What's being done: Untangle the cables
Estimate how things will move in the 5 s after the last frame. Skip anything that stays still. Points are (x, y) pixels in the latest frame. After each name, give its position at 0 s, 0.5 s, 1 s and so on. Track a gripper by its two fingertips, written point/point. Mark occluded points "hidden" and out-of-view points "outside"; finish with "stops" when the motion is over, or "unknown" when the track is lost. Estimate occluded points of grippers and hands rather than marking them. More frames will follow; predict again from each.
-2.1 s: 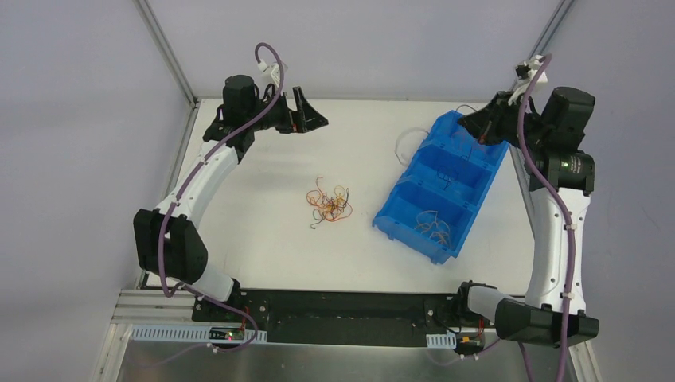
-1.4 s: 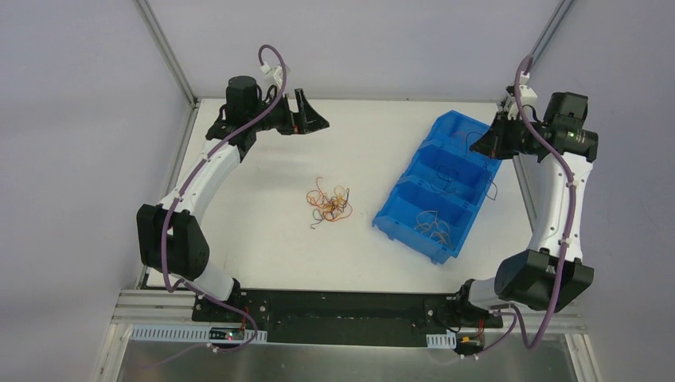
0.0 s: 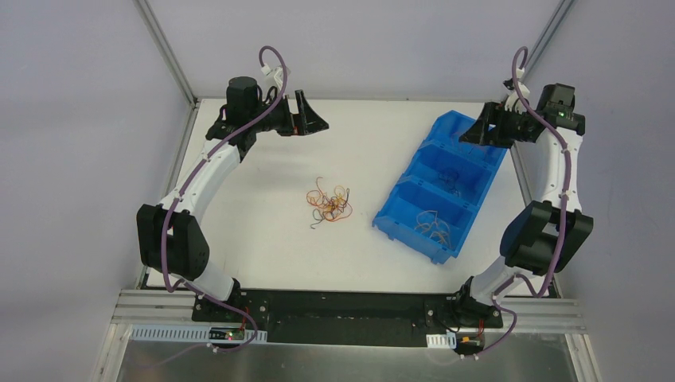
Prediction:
dark purple cable: (330, 210) (330, 210) (330, 210) (330, 210) (333, 205) (339, 191) (363, 154) (397, 121) (435, 93) (490, 75) (536, 65)
yellow cable: (331, 202) (331, 202) (331, 202) (331, 202) (328, 197) (320, 185) (284, 192) (279, 191) (275, 193) (270, 199) (261, 197)
red-orange cable: (327, 203) (327, 203) (327, 203) (327, 203) (326, 198) (325, 184) (285, 193) (278, 192) (272, 195) (268, 202) (260, 202)
robot's left gripper: (309, 124)/(329, 124) (305, 140)/(325, 143) (306, 185)/(318, 184) (304, 194)/(316, 192) (313, 201)/(324, 199) (301, 194)/(301, 194) (257, 203)/(258, 203) (249, 206)/(250, 205) (245, 208)/(246, 207) (240, 210)/(241, 210) (234, 209)/(235, 209)
robot's right gripper: (461, 139)/(477, 141) (424, 147)/(440, 146) (353, 194)/(364, 189) (343, 192)/(353, 190) (342, 195)/(345, 194) (363, 177)/(363, 177) (431, 118)/(431, 118) (488, 65)/(488, 65) (540, 19)/(540, 19) (611, 7)/(611, 7) outside

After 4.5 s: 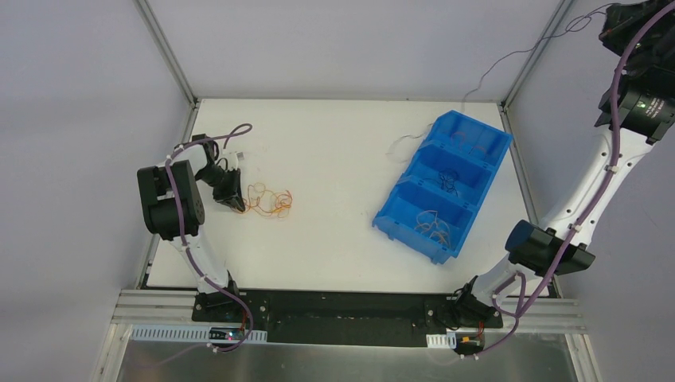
dark purple cable: (494, 74) (539, 64) (537, 69) (531, 63) (522, 57) (502, 74) (503, 78) (490, 96) (465, 144) (449, 178) (446, 180)
robot's right gripper: (613, 7)/(613, 7) outside outside outside outside outside outside outside (481, 110)/(481, 110) (474, 165)/(474, 165) (478, 170)/(478, 170)

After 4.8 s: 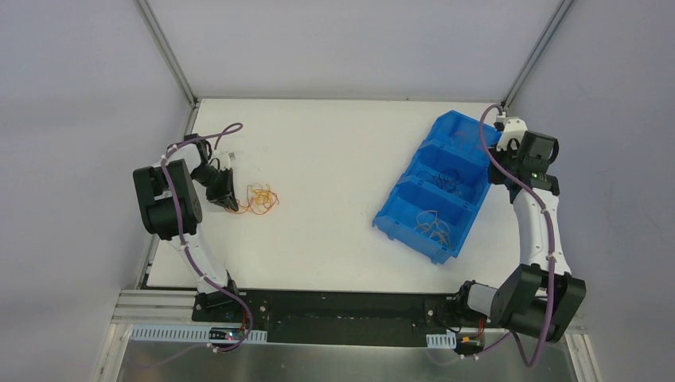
yellow cable: (259, 196) (265, 198) (326, 190) (322, 185) (324, 177) (335, 172) (366, 165) (336, 146) (330, 139) (371, 108) (427, 71)
red-orange cable: (258, 202) (260, 201) (336, 186) (329, 181) (331, 176) (343, 179) (374, 184) (338, 182) (331, 181) (328, 168) (325, 152)
robot's left gripper: (236, 208)/(237, 208) (247, 203)/(248, 203) (316, 164)/(316, 165) (319, 157)/(319, 158) (323, 148)/(324, 149) (307, 142)/(308, 143) (259, 170)/(270, 168) (291, 162)/(305, 167) (319, 163)/(321, 164) (281, 176)/(282, 176) (256, 193)/(257, 193)
robot's right gripper: (489, 169)/(489, 169) (458, 169)/(476, 166) (410, 144)/(428, 141) (353, 163)/(365, 156) (332, 159)/(340, 154) (342, 162)/(342, 162) (358, 133)/(358, 133) (348, 100)/(348, 100) (340, 89)/(340, 89) (413, 18)/(413, 18) outside

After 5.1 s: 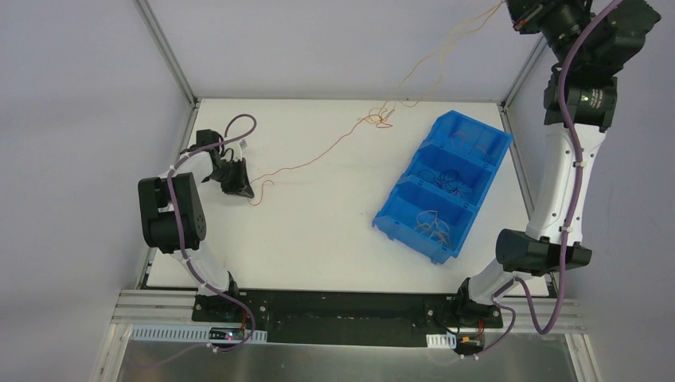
yellow cable: (435, 65) (430, 55) (448, 48) (473, 52) (472, 84) (467, 120) (461, 157) (447, 197) (437, 227) stops
red-orange cable: (325, 150) (297, 140) (297, 147) (278, 161) (271, 175) (266, 189) (262, 201) (263, 201) (289, 194) (324, 173) (330, 162)
robot's left gripper: (253, 194)/(254, 194) (229, 196)/(230, 196) (216, 199)/(217, 199) (202, 200)/(203, 200) (196, 202)/(197, 202) (232, 185)/(233, 185) (246, 185)/(247, 185) (248, 187)/(249, 187) (294, 171)/(295, 172) (325, 140)/(325, 141) (333, 118)/(334, 118)
robot's right gripper: outside outside outside outside outside outside (487, 107)/(487, 107) (471, 152)/(471, 152) (440, 182)/(458, 178) (372, 160)/(386, 147) (331, 171)/(346, 155)

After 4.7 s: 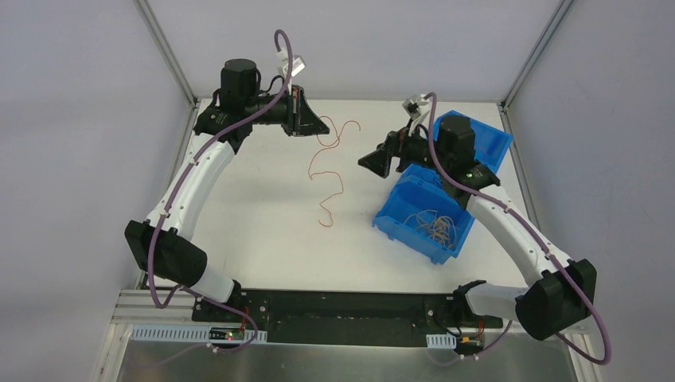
red-orange cable: (329, 165) (330, 160) (331, 154) (338, 154) (348, 153) (369, 104) (404, 103) (439, 103) (466, 119) (481, 127) (486, 116)
robot's left gripper: (330, 127)/(330, 128) (333, 113)/(334, 112) (333, 112)/(334, 112) (329, 113)/(329, 113) (302, 145)/(303, 145) (326, 151)/(339, 158) (302, 138)/(318, 143) (303, 143)/(318, 147) stops
robot's right gripper: (358, 161)/(375, 149) (320, 173)/(335, 156) (312, 173)/(320, 164) (311, 158)/(311, 158) (339, 121)/(339, 121) (379, 66)/(379, 66) (432, 34)/(432, 34) (465, 36)/(465, 36) (476, 89)/(476, 89) (499, 97)/(499, 97) (506, 59)/(506, 59)

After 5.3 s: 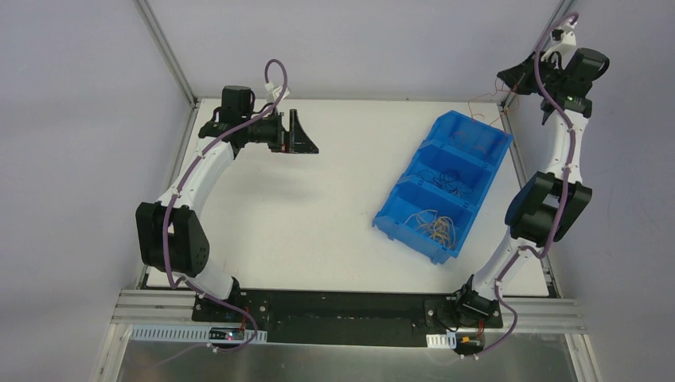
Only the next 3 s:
red-orange cable: (487, 114) (478, 124) (475, 130) (471, 140) stops
robot's left gripper: (305, 147)/(319, 149) (305, 149)/(319, 150) (305, 149)/(319, 150) (304, 151)/(319, 152) (285, 141)/(304, 143) (264, 118)/(289, 119) (256, 157)/(282, 154)
robot's right gripper: (499, 74)/(499, 74) (496, 84)/(496, 84) (492, 101)/(492, 101) (461, 129)/(461, 129) (456, 121)/(470, 119) (460, 111)/(487, 116) (452, 171)/(477, 181)

